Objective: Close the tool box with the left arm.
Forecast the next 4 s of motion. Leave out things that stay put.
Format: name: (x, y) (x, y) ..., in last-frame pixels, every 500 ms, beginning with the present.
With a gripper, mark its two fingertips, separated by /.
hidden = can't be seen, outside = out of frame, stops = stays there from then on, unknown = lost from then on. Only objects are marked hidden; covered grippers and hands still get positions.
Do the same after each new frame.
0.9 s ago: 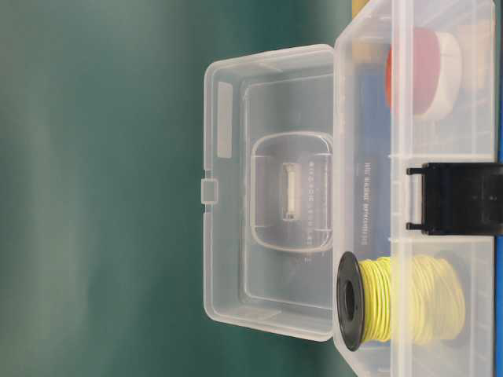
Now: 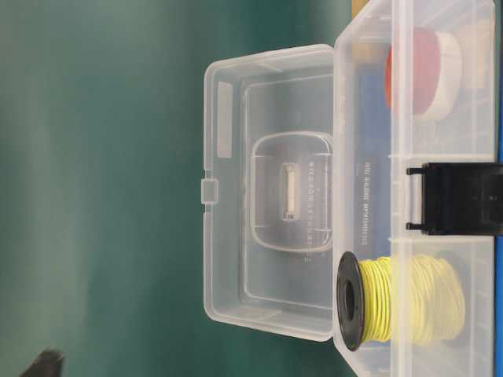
clear plastic toolbox lid: (270, 192) (270, 192) (270, 192) (270, 192) (265, 192) (250, 192) (263, 192) (295, 190) (327, 189)
black robot gripper: (62, 358)/(55, 351) (143, 296)/(137, 290) (223, 245)/(217, 240) (242, 248)/(236, 243) (222, 248)/(217, 243) (209, 277)/(194, 256) outside outside outside

